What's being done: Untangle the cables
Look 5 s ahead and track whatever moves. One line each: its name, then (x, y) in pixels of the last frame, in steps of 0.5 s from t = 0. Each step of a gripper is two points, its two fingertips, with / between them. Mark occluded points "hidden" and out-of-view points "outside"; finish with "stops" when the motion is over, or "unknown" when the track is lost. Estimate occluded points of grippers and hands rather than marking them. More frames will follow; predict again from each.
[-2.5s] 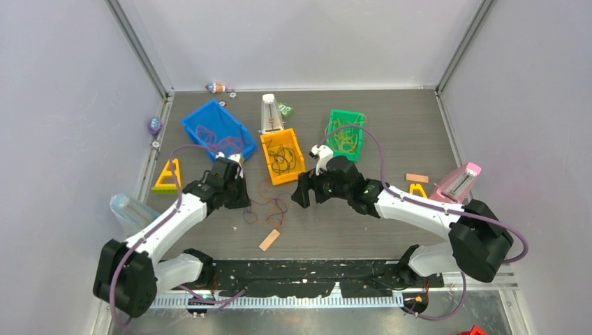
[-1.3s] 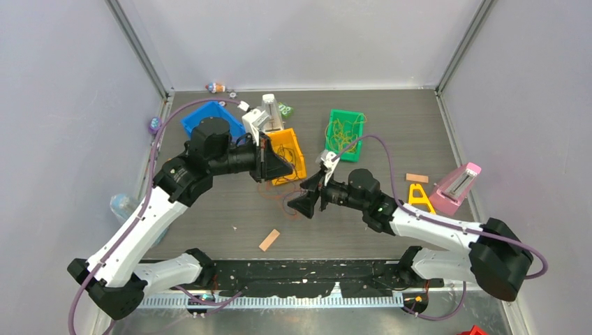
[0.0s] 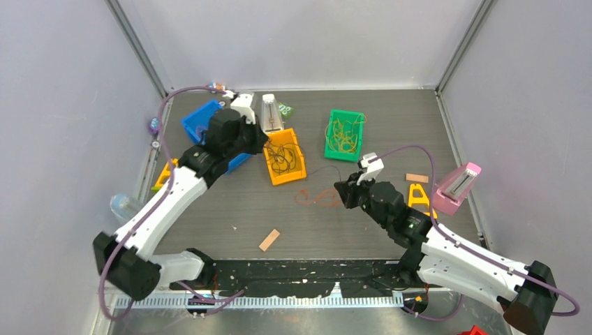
red-orange cable: (317, 197) (306, 193) (294, 188) (291, 186) (288, 184) (290, 181) (292, 177) (293, 170) (309, 166) (349, 175) (391, 180)
dark purple cable: (302, 166) (293, 162) (283, 160) (284, 161) (285, 161) (286, 161) (287, 161) (286, 161) (284, 159) stops
robot's left gripper: (266, 136)/(267, 136) (280, 140)/(281, 141) (266, 142)/(285, 142) (254, 156)/(271, 155) (275, 149)/(286, 155) (288, 151)/(288, 151) (286, 150)/(286, 150) (285, 148)/(286, 148) (267, 137)/(267, 137) (254, 142)/(255, 142) (257, 147)/(258, 147)
robot's right gripper: (336, 184)/(337, 184) (316, 180)/(317, 180) (294, 166)/(294, 166) (292, 168)/(293, 167) (289, 169)/(290, 168) (284, 176)/(297, 167) (300, 196)/(319, 185) (291, 178)/(303, 173) (320, 177)/(321, 177) (356, 179)/(357, 178) (391, 166)/(392, 166)

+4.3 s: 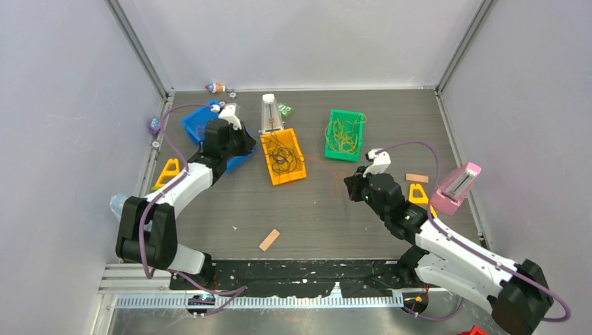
red-orange cable: (330, 172) (379, 179) (380, 175) (359, 172) (318, 147) (253, 127) (220, 142) stops
robot's left gripper: (255, 141)/(255, 141) (254, 146)/(254, 146) (267, 142)/(268, 142) (271, 152)/(279, 153) (235, 141)/(261, 139) (191, 171)/(218, 162) (181, 188)/(209, 177) (197, 184)/(224, 176) (212, 188)/(237, 181) (204, 185)/(229, 180) (192, 176)/(218, 170)
robot's right gripper: (346, 179)/(346, 179) (382, 168)/(383, 168) (395, 166)/(395, 166) (376, 162)/(376, 161) (320, 144)/(320, 144) (254, 107)/(254, 106) (217, 107)/(236, 97) (270, 130)/(291, 118) (341, 148)/(362, 146) (376, 166)/(402, 168) (384, 169)/(411, 172)

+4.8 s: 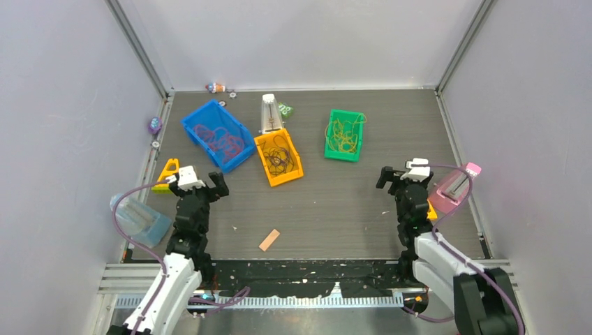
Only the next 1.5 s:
robot's left gripper: (194, 179)/(220, 173) (193, 173)/(219, 169) (196, 162)/(216, 160) (197, 164)/(224, 164)

